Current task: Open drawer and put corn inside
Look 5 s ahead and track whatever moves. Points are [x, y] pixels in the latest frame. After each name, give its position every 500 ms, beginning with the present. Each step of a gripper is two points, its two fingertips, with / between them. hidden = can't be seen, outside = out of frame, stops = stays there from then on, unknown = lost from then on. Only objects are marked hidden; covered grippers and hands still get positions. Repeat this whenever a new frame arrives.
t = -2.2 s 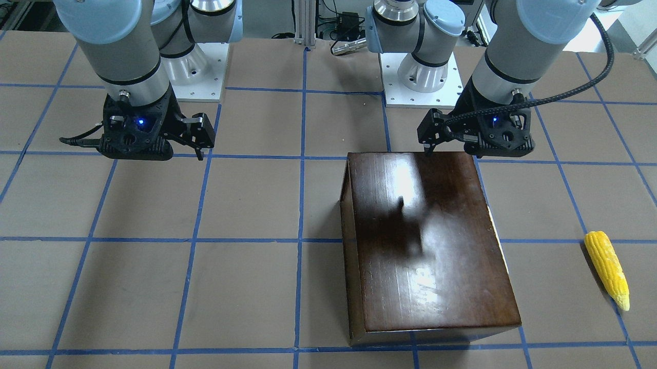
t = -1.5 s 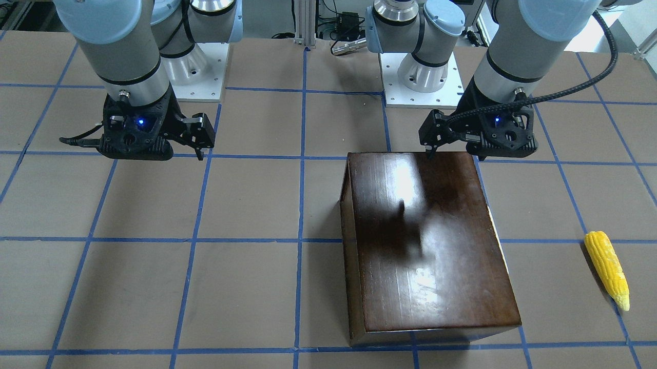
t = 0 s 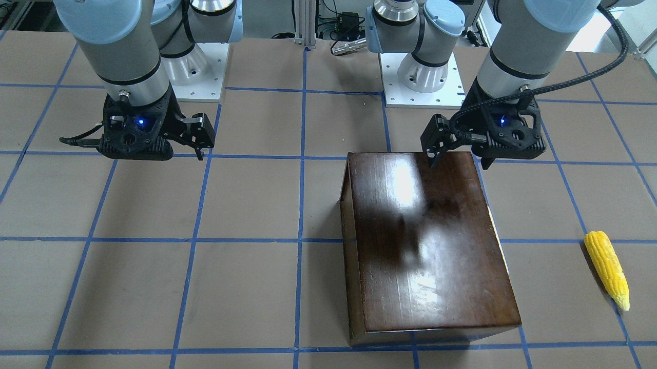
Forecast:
robot's left gripper: [479, 167]/[431, 165] [482, 170]/[434, 169] [496, 172]/[448, 172] [502, 175]/[454, 176] [536, 185]/[490, 187] [570, 196]/[527, 196] [567, 218]/[531, 215] [547, 236]/[515, 231] [535, 243]/[504, 235] [521, 243]/[493, 236] [516, 245]/[489, 238]

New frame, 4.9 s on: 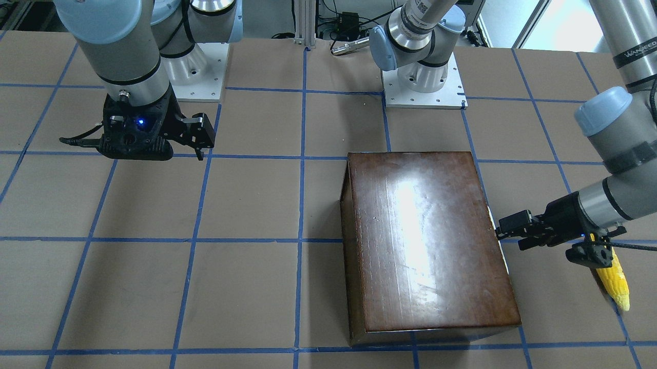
wooden drawer: hidden hidden hidden hidden [475, 244] [485, 244] [492, 244] [498, 244] [502, 244] [507, 244] [513, 244]
robot's left gripper: [517, 245]/[489, 238] [511, 246]/[485, 239] [510, 246]/[484, 239] [515, 249]/[489, 241] [525, 249]/[500, 241] [536, 249]/[511, 242] [545, 247]/[519, 240] [552, 249]/[526, 241] [558, 251]/[531, 243] [565, 249]/[539, 242] [571, 249]/[545, 241]

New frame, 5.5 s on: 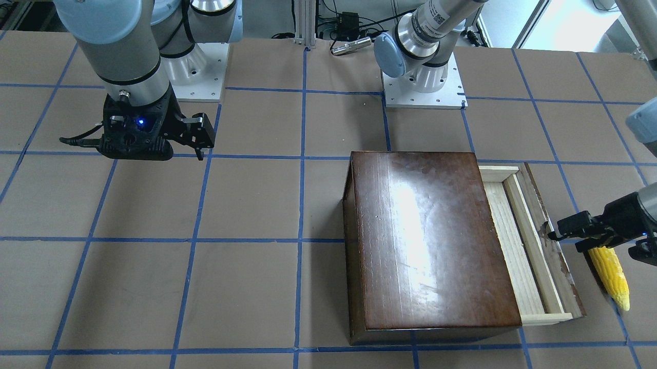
yellow corn cob: [607, 270] [607, 270] [607, 270] [607, 270] [607, 270] [607, 270] [607, 270] [607, 270] [607, 269] [617, 260] [626, 251]
robot's left gripper: [574, 248]/[547, 240] [578, 247]/[551, 240] [598, 242]/[568, 235] [635, 243]/[601, 241] [640, 247]/[605, 250] [631, 256]/[597, 259] [622, 258]/[589, 261] [622, 260]/[589, 263] [614, 262]/[598, 264] [623, 263]/[608, 264] [639, 245]/[626, 246]

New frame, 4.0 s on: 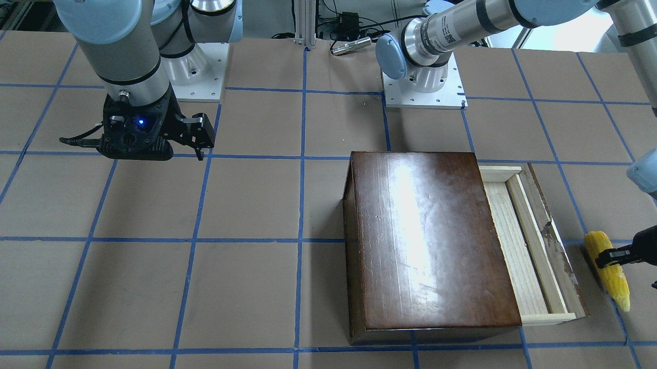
yellow corn cob: [607, 270] [616, 260] [626, 251] [611, 248] [573, 249] [536, 251] [524, 253] [519, 255] stops
robot's left gripper: [613, 262]/[597, 264] [622, 263]/[608, 264] [639, 247]/[625, 247] [611, 234]/[600, 234] [550, 237]/[540, 237] [529, 243]/[520, 243] [519, 247]/[511, 247] [528, 245]/[507, 245] [550, 233]/[511, 233] [563, 213]/[516, 212] [510, 200]/[460, 195]

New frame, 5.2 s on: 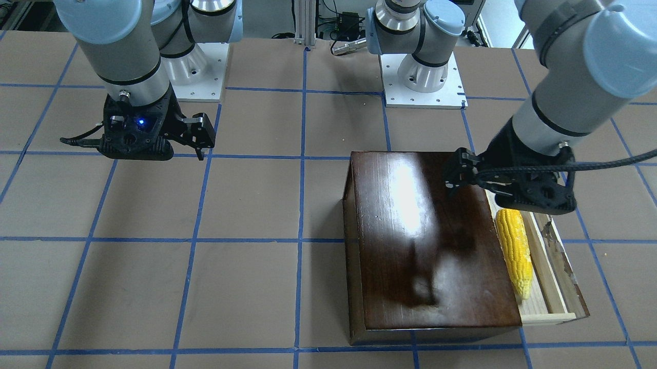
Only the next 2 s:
robot's left gripper: [484, 197]/[433, 189] [454, 181]/[405, 173] [454, 161]/[406, 155] [456, 151]/[408, 145] [456, 152]/[408, 147]

